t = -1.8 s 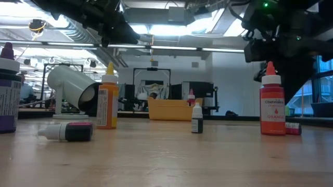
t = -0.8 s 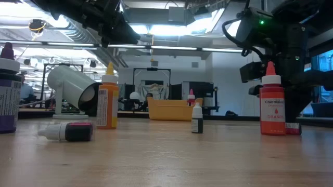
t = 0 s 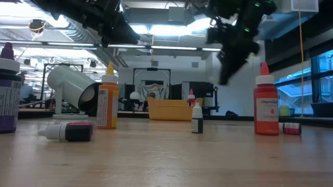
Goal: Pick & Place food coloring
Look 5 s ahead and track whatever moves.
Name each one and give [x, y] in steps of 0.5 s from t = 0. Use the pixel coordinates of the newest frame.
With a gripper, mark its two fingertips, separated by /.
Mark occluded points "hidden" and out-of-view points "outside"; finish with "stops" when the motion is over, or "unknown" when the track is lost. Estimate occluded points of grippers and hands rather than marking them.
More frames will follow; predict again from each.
small white-capped dropper bottle: [219, 81] [193, 79] [168, 78] hidden hidden hidden hidden hidden hidden hidden hidden
robot's right gripper: [220, 84]/[219, 84] [175, 49]/[176, 50] [163, 74]/[165, 74] [163, 103]/[165, 103] [163, 106]/[165, 106] [161, 94]/[163, 94] [175, 52]/[174, 55] [236, 62]/[234, 65] [271, 90]/[267, 94] [283, 108]/[279, 111] [286, 112]/[281, 117]

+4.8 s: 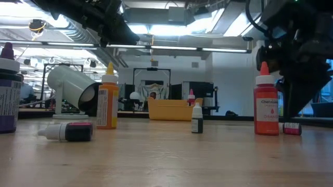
small pink-label dropper bottle: [288, 128] [288, 128] [286, 128] [284, 128] [248, 85] [193, 44] [166, 65] [162, 89] hidden hidden hidden
robot's right gripper: [290, 115]/[286, 118] [289, 115]/[281, 119] [290, 135]/[282, 134] [284, 135]/[281, 134] [251, 91]/[249, 90] [187, 37]/[188, 38] [162, 72]/[164, 72] [161, 101]/[163, 100] [161, 106]/[163, 106] [161, 106]/[163, 106] [157, 86]/[160, 86]

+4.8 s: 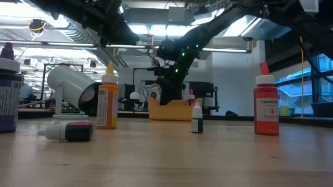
large red-orange food coloring bottle: [266, 103] [266, 103] [266, 103] [266, 103] [266, 103] [266, 103] [264, 103] [263, 103] [229, 68] [198, 51] [185, 73]
robot's right gripper: [161, 104]/[164, 104] [172, 52]/[171, 55] [232, 35]/[225, 41] [253, 37]/[242, 46] [253, 35]/[239, 49] [263, 48]/[243, 62] [275, 81]/[252, 87] [264, 85]/[253, 87] [242, 62]/[238, 66] [197, 32]/[199, 34] [179, 68]/[181, 67]

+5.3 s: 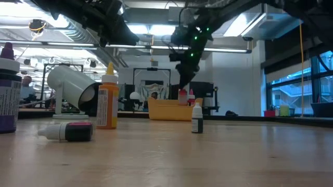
large red-orange food coloring bottle: [183, 96] [182, 103] stops
robot's right gripper: [180, 89]/[182, 88] [180, 98]/[182, 97] [182, 98]/[184, 95] [178, 89]/[180, 88] [186, 50]/[186, 53] [255, 27]/[250, 35] outside/[318, 60] outside/[325, 64] outside/[329, 75] outside outside

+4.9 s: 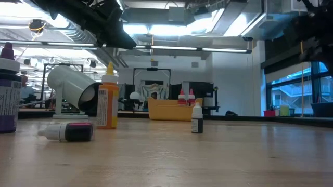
large dark blue food coloring bottle: hidden [242, 37] [204, 54] [198, 91] [195, 103] [193, 104] stops
robot's right gripper: outside [246, 27]/[246, 31] [205, 47]/[206, 48] [197, 85]/[197, 84] [195, 98]/[196, 98] [193, 99]/[194, 98] [194, 99]/[195, 97] [189, 88]/[191, 87] [185, 57]/[186, 59] [207, 34]/[205, 40] [297, 67]/[287, 75]

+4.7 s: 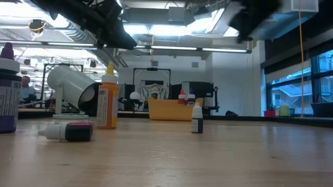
small dark dropper bottle: hidden hidden hidden hidden hidden hidden hidden hidden hidden [235, 78] [186, 47]
robot's right gripper: [245, 38]/[238, 45] [325, 74]/[307, 84] outside/[317, 74] outside/[321, 62] outside/[318, 85] outside/[332, 123] outside outside outside [229, 77]/[228, 78] [178, 52]/[179, 53]

